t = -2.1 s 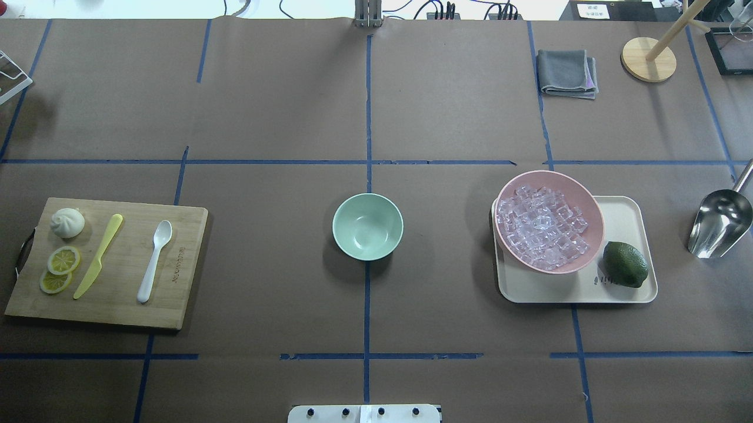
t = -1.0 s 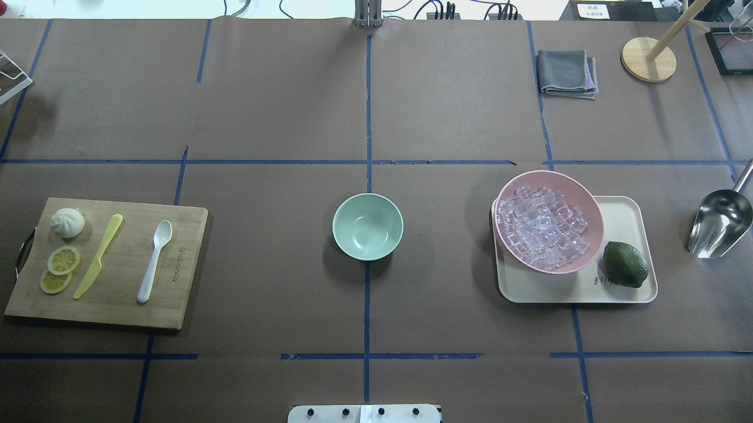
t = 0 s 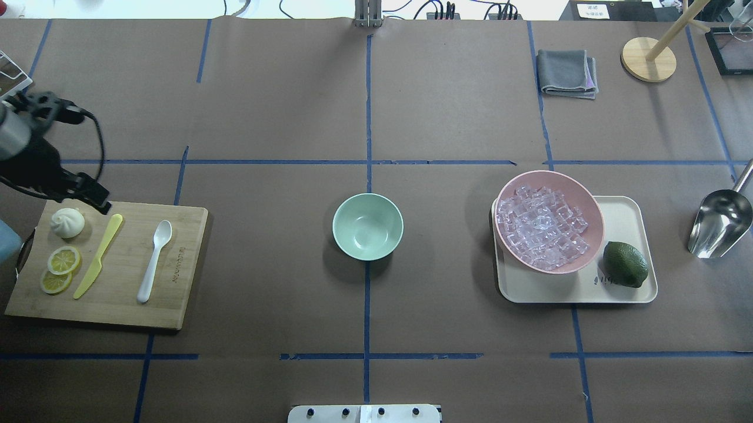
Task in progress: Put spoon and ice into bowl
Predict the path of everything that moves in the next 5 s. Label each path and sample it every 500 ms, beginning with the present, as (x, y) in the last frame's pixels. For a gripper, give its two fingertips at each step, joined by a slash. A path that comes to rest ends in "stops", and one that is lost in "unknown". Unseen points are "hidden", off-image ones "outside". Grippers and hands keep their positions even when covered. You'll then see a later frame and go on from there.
white plastic spoon: (155, 258) (155, 258) (155, 258) (155, 259) (171, 256) (214, 246) (306, 240) (349, 238) (362, 241) stops
robot's left gripper: (64, 198)/(106, 209) (120, 229)/(163, 239) (133, 250)/(172, 261) (148, 257)/(162, 262) (155, 258)/(162, 260) (210, 245)/(218, 247) (306, 239)/(313, 241) (355, 242)/(363, 245) (361, 239)/(368, 242) (359, 234)/(367, 236) (347, 221)/(376, 231)

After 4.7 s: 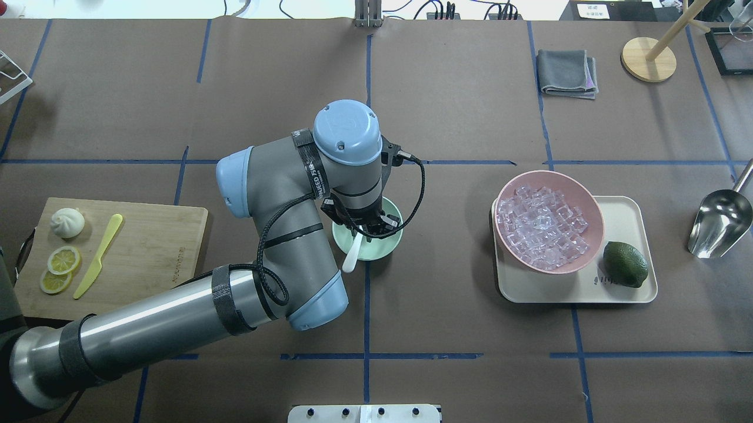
clear ice cube: (540, 221) (540, 221) (540, 221) (540, 221) (540, 221) (540, 221) (540, 221) (540, 221) (479, 211) (400, 221) (382, 235)
robot's left gripper: (354, 229)/(370, 234) (339, 204)/(370, 214) (256, 170)/(285, 180) (207, 155)/(238, 163) (204, 153)/(236, 162) (201, 152)/(237, 162) (199, 151)/(239, 162) (198, 151)/(238, 162) (195, 153)/(235, 163) (192, 155)/(231, 166) (190, 156)/(230, 167)
robot's right gripper: outside outside (649, 175)/(695, 187) (542, 203)/(588, 214) (522, 213)/(568, 221) (518, 218)/(562, 224) (520, 220)/(558, 226) (532, 220)/(544, 221) (475, 207)/(487, 210) (386, 219)/(399, 222) (370, 218)/(384, 223)

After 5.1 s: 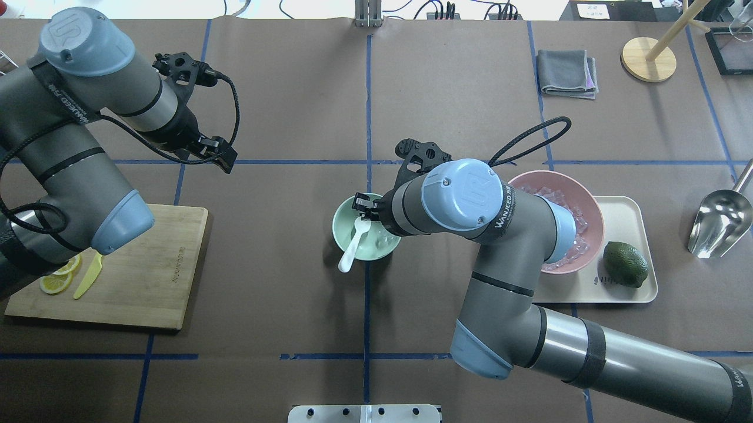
robot's left gripper: (189, 156)/(229, 168) (170, 158)/(210, 171) (70, 126)/(111, 145) outside outside outside outside outside outside outside outside
robot's right gripper: (366, 217)/(386, 223) (401, 192)/(444, 209) (574, 163)/(618, 174) (740, 157)/outside outside outside outside outside outside outside outside

